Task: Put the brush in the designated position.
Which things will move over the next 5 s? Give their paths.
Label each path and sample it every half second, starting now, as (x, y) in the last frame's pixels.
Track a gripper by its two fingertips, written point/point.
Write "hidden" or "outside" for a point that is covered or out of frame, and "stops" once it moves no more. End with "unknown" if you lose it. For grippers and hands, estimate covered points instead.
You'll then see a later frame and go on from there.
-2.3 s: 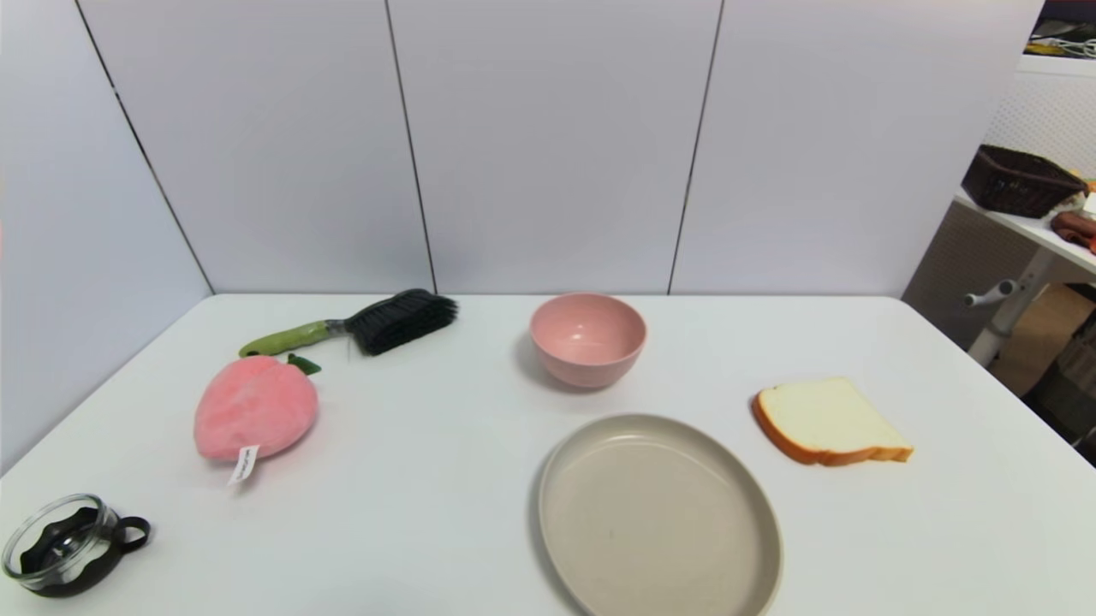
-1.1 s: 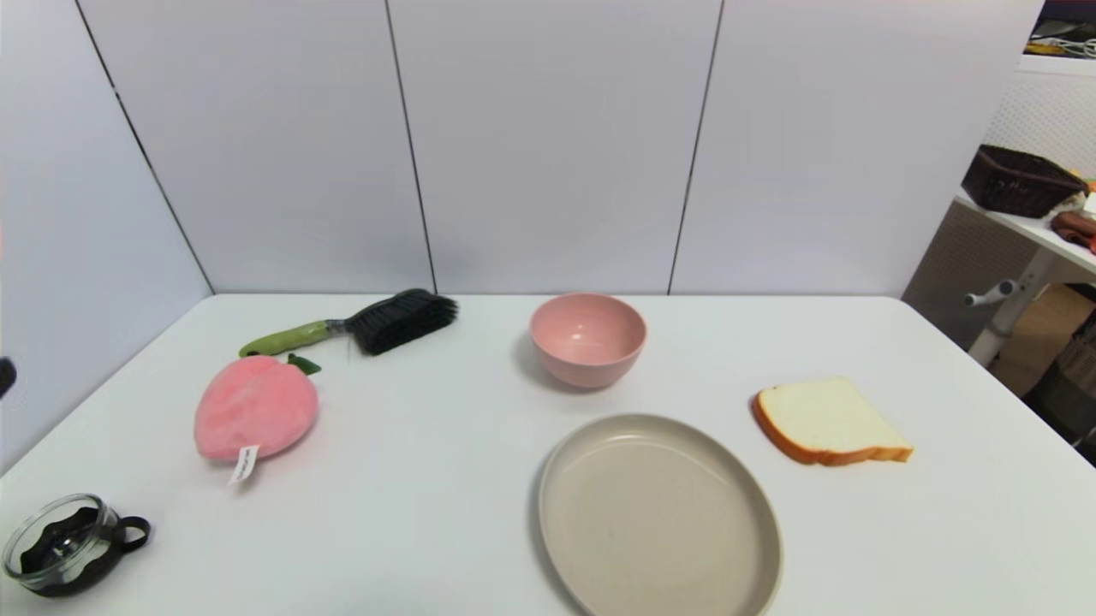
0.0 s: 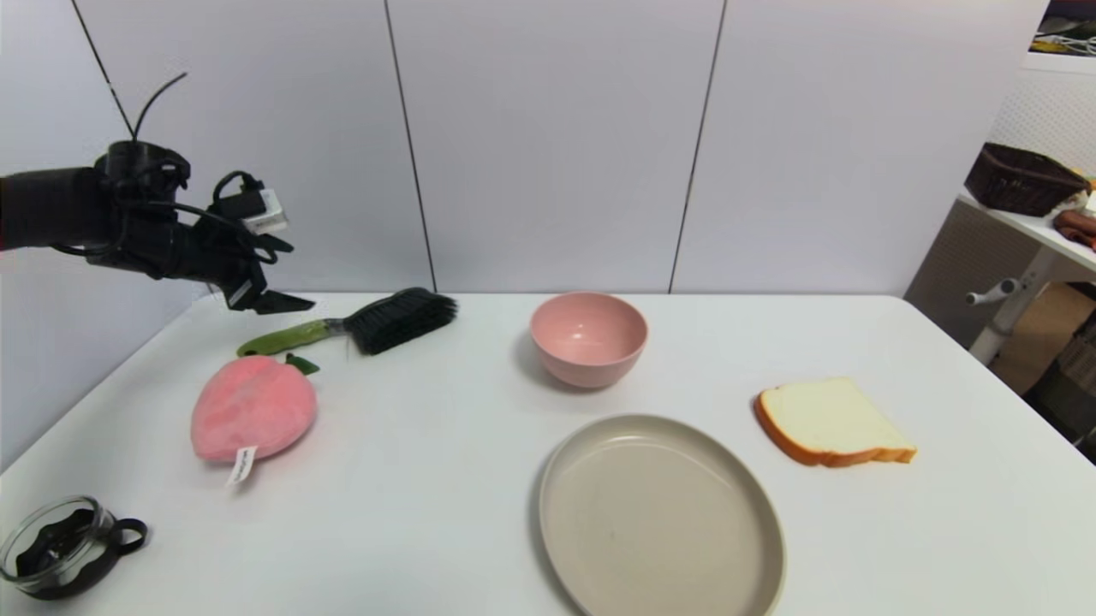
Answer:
robot's left gripper: (288, 252)/(309, 304) (313, 293)/(328, 340) (315, 304)/(331, 348) (316, 311)/(336, 348) (316, 317)/(336, 351) (323, 340)/(330, 352) (324, 324)/(328, 332) (328, 282)/(328, 283) (340, 278)/(341, 281) (343, 282)/(355, 307) (340, 300)/(357, 331)

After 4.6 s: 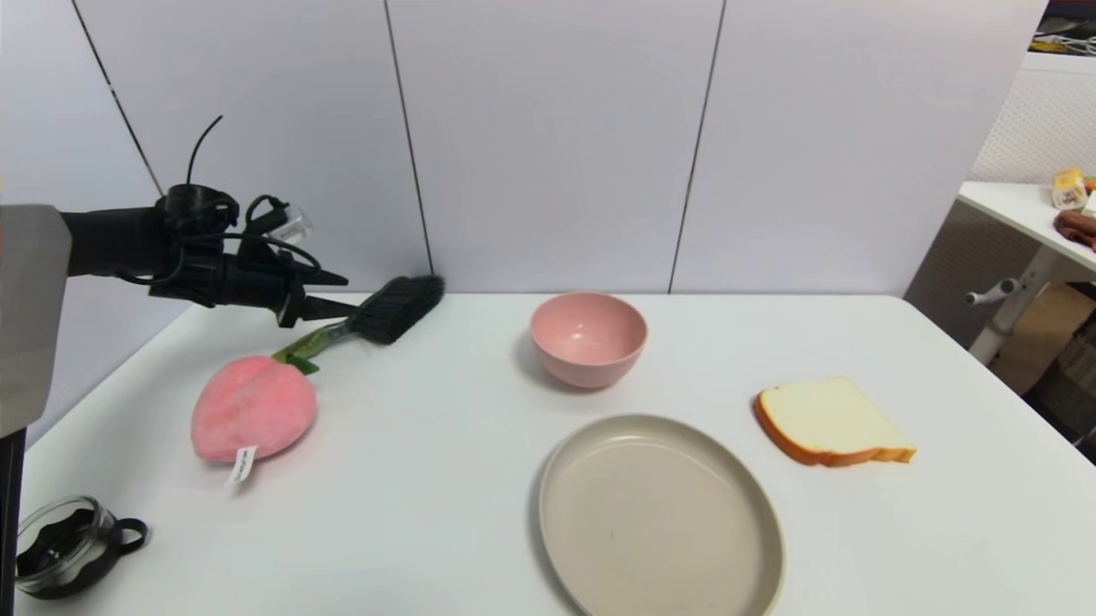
black brush with green handle: (368, 320) (368, 320) (368, 320) (368, 320) (367, 317) (362, 305) (383, 281) (429, 251) (489, 235) (521, 221) (547, 229)
robot's left gripper: (343, 285)/(355, 312) (339, 302)/(357, 334) (340, 311)/(358, 345) (341, 317)/(356, 344) (343, 328)/(346, 334) (342, 318)/(345, 324) (347, 281)/(350, 288) (398, 255)/(400, 262) (466, 242)/(468, 251) (503, 224)/(507, 233) (529, 241)/(533, 248)

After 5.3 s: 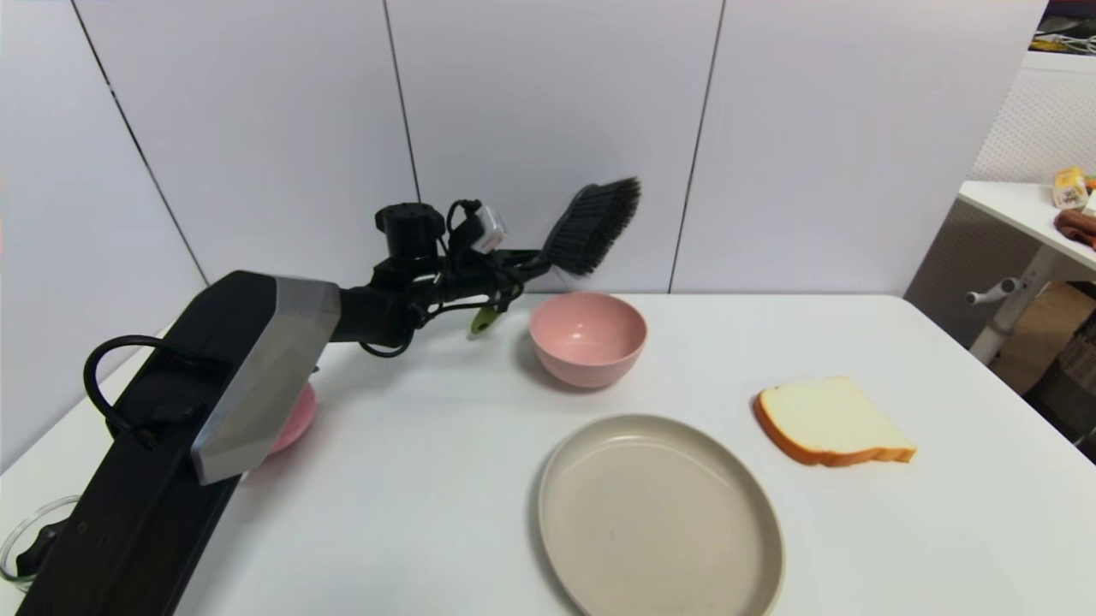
black brush with green handle: (565, 248) (571, 255) (577, 262) (577, 264) (577, 265) (591, 295) (601, 317) stops
robot's left gripper: (543, 254)/(548, 262) (549, 261)/(554, 268) (557, 269)/(561, 276) (556, 269)/(561, 277) (555, 271)/(562, 282) (548, 263)/(569, 295) (531, 233)/(557, 276) (436, 241)/(468, 293) (264, 334)/(326, 399) (19, 486)/(141, 536) outside

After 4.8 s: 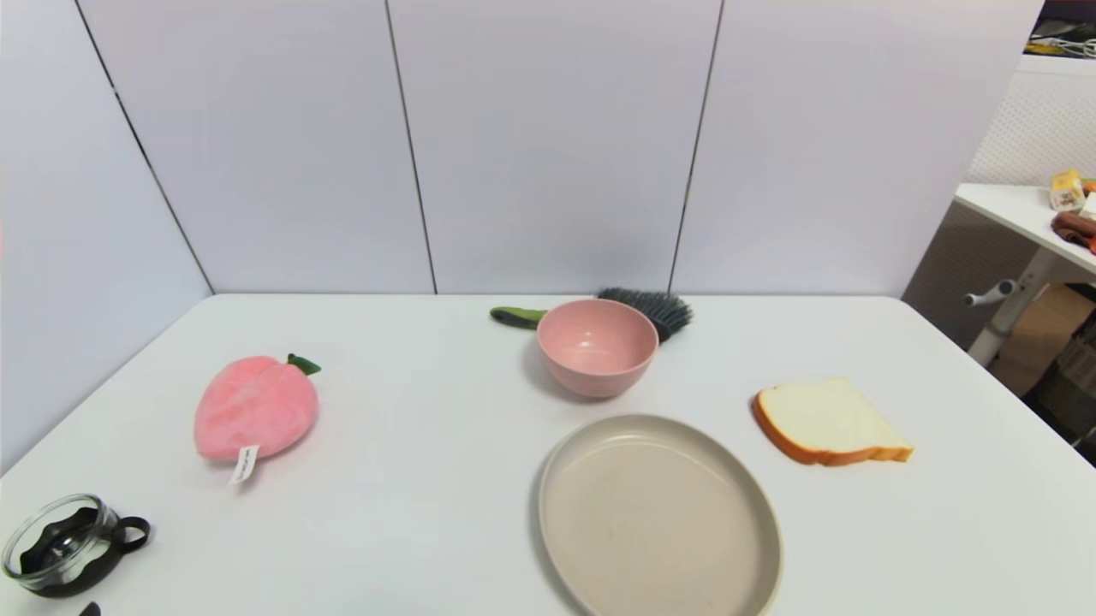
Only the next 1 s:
robot's left gripper: outside/(96, 614) outside outside

